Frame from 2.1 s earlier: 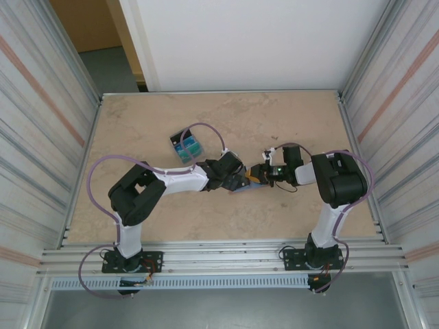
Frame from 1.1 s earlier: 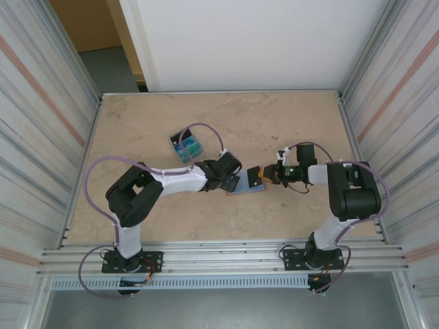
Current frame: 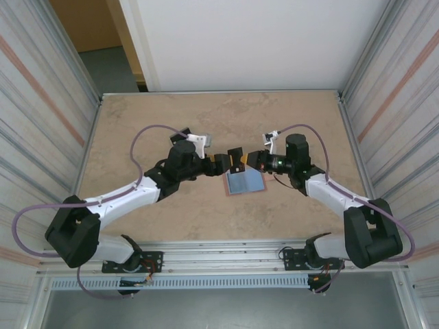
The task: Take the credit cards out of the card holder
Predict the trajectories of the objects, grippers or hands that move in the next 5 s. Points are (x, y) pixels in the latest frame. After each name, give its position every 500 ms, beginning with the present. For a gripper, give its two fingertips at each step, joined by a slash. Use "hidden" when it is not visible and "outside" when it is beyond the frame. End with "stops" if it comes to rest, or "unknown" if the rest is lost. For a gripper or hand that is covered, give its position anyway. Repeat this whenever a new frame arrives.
black credit card: (236, 160) (229, 153) (220, 152) (206, 147) (194, 137) (187, 134) (182, 134) stops
robot's left gripper: (217, 156)/(231, 157) (223, 154)/(230, 154) (223, 154)/(223, 154) (204, 146)/(204, 146) (193, 138)/(193, 138) (182, 127)/(182, 127) (180, 129)/(180, 129) (181, 132)/(181, 132) (179, 131)/(181, 134) (173, 119)/(185, 129) (155, 149)/(179, 155)
robot's right gripper: (241, 158)/(242, 158) (233, 152)/(233, 152) (227, 154)/(230, 156) (237, 152)/(246, 155) (247, 155)/(260, 158) (248, 156)/(266, 160) (249, 153)/(267, 157) (249, 153)/(267, 157) (250, 154)/(267, 157) (243, 172)/(254, 171) (228, 181)/(238, 178)

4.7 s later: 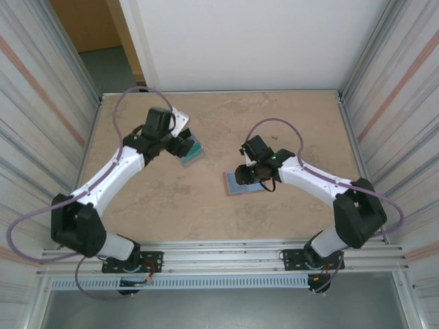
blue credit card: hidden hidden hidden hidden (233, 187) (236, 181) (239, 179) (241, 178) (234, 178) (230, 179) (230, 179)
robot's left gripper: (165, 127)/(187, 140) (152, 153)/(177, 157) (152, 152)/(177, 154) (157, 150)/(183, 154) (161, 151)/(187, 155) (162, 151)/(188, 156) (162, 150)/(188, 154) (165, 151)/(191, 156) (172, 151)/(197, 157) (174, 152)/(200, 158) (191, 165)/(215, 171)
robot's right gripper: (238, 177)/(247, 175) (226, 183)/(237, 179) (229, 186)/(240, 182) (228, 189)/(234, 187) (230, 190)/(233, 189) (236, 178)/(242, 177) (247, 169)/(255, 168) (260, 171)/(267, 171) (255, 175)/(261, 175) (256, 177)/(262, 177) (250, 171)/(256, 172)

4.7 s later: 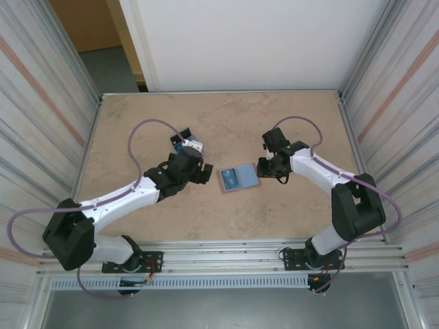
robot's left gripper: (182, 157)/(207, 164) (194, 169)/(217, 175) (200, 171)/(222, 177) (202, 172)/(224, 178) (202, 172)/(224, 179) (202, 172)/(224, 179) (202, 172)/(223, 179) (201, 172)/(222, 179) (201, 172)/(222, 179) (200, 173)/(222, 180) (202, 166)/(224, 174)
robot's right gripper: (259, 172)/(266, 172) (243, 174)/(248, 174) (236, 176)/(240, 176) (234, 176)/(237, 176) (234, 176)/(237, 176) (237, 176)/(240, 176) (236, 177)/(239, 177) (236, 177)/(237, 178) (240, 179)/(240, 179) stops

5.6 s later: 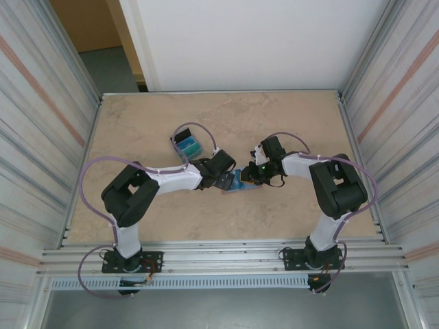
blue credit card: (235, 180) (235, 179) (235, 178) (242, 175) (246, 172) (242, 174) (238, 176) (236, 175) (230, 162) (227, 158) (228, 163)
robot's left gripper: (206, 168)/(228, 176) (206, 168)/(228, 176) (206, 169)/(227, 177) (206, 169)/(227, 177) (204, 164)/(226, 174) (220, 148)/(236, 165) (231, 165)/(234, 171) (233, 174)/(233, 174) (217, 162)/(217, 162) (220, 154)/(220, 154) (212, 152)/(216, 155)
robot's right gripper: (239, 178)/(242, 179) (239, 178)/(240, 179) (236, 176)/(237, 177) (243, 173)/(243, 174) (252, 167)/(252, 167) (246, 168)/(246, 168) (240, 174)/(240, 174) (238, 173)/(243, 166) (243, 167)/(251, 160) (229, 155)/(233, 150) (231, 153)/(231, 153)

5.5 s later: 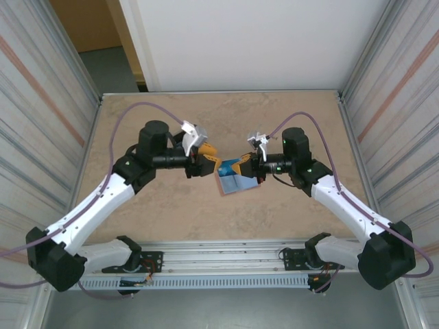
blue credit card: (229, 167) (232, 171) (230, 171) (214, 160) (199, 149) (186, 140) stops
robot's left gripper: (216, 151)/(221, 160) (228, 162)/(230, 168) (229, 166)/(229, 166) (204, 144)/(204, 145) (189, 141)/(189, 141) (186, 137)/(186, 137) (185, 137)/(185, 137) (183, 135)/(186, 138) (170, 122)/(188, 137) (140, 134)/(167, 139) (125, 150)/(151, 146)
robot's right gripper: (232, 165)/(232, 165) (231, 169)/(231, 169) (230, 173)/(233, 164) (231, 169)/(239, 154) (237, 156)/(251, 143) (241, 150)/(258, 139) (245, 147)/(262, 137) (243, 149)/(261, 138) (247, 145)/(270, 136) (231, 169)/(245, 163) (222, 182)/(232, 178)

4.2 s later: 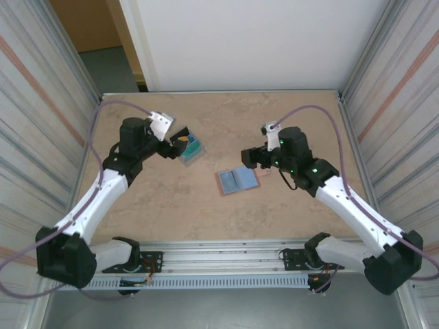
pink card holder with blue sleeves: (237, 180) (237, 180) (237, 180) (237, 180) (238, 179) (235, 184) (237, 191) (240, 189) stops
robot's left gripper: (162, 123)/(184, 136) (132, 142)/(159, 143) (126, 154)/(152, 149) (133, 155)/(158, 152) (137, 156)/(162, 153) (139, 155)/(164, 153) (145, 156)/(169, 155) (144, 154)/(169, 154) (145, 153)/(170, 154) (163, 154)/(189, 160) (189, 167)/(211, 176)
robot's right gripper: (243, 150)/(263, 143) (226, 176)/(236, 172) (221, 184)/(231, 179) (220, 187)/(231, 181) (222, 185)/(231, 181) (224, 187)/(227, 185) (225, 191)/(230, 189) (233, 189)/(239, 185) (238, 183)/(245, 180) (249, 185)/(257, 183) (255, 184)/(261, 182)

